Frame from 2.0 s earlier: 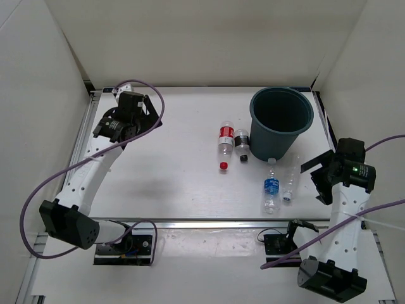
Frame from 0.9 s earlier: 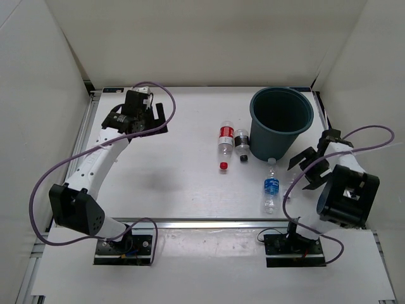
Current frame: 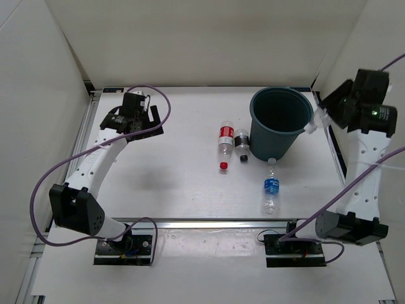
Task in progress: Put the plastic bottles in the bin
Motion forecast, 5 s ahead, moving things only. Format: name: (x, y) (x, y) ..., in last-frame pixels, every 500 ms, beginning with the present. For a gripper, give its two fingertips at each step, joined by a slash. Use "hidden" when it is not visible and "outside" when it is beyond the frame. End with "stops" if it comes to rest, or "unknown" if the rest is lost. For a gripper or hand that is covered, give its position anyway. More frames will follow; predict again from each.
clear unlabeled bottle: (321, 117) (286, 107) (282, 120) (280, 118) (281, 117) (280, 118) (280, 118) hidden hidden hidden hidden
blue-label bottle: (271, 186) (271, 186) (271, 186) (272, 186) (275, 181) (289, 137) (291, 104) (283, 112) (283, 113) (284, 111) (285, 110)
robot's left gripper: (139, 136)/(160, 131) (137, 138)/(158, 134) (134, 142)/(156, 137) (123, 153)/(144, 144) (121, 157)/(142, 148) (117, 156)/(137, 147) (118, 157)/(138, 147) (132, 154)/(151, 144) (186, 117)/(201, 109) (214, 130)/(228, 124) (225, 138)/(233, 135)
robot's right gripper: (321, 105)/(332, 116) (285, 87)/(307, 97) (288, 141)/(310, 155) (268, 184)/(288, 194) (266, 188)/(280, 194) (285, 148)/(297, 156) (291, 88)/(304, 94) (289, 88)/(311, 102) (283, 100)/(306, 112) (299, 101)/(322, 115) (308, 109)/(331, 124)

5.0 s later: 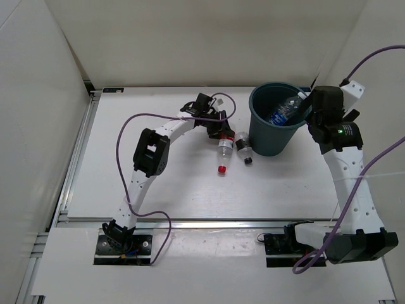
red-label bottle: (225, 149) (212, 87) (230, 50) (259, 86) (268, 102) (267, 103) stops
small black-label bottle: (244, 147) (243, 148) (243, 148) (243, 148) (243, 148) (243, 148) (243, 148) (235, 148) (226, 129) (255, 55) (277, 116)
robot's left gripper: (225, 139)/(233, 136) (208, 74)/(216, 70) (222, 35)/(231, 32) (259, 63)/(273, 63) (191, 84)/(207, 77) (211, 146)/(223, 136) (230, 146)/(241, 137) (239, 148)/(246, 142) (204, 125)/(212, 120) (252, 52)/(260, 53) (253, 85)/(267, 87)
robot's right gripper: (309, 110)/(332, 125) (310, 114)/(331, 131) (307, 115)/(328, 131) (319, 125)/(342, 143) (314, 141)/(337, 158) (309, 139)/(331, 155) (310, 140)/(334, 155) (312, 141)/(336, 155) (307, 148)/(329, 163) (309, 146)/(333, 162) (314, 142)/(339, 157)

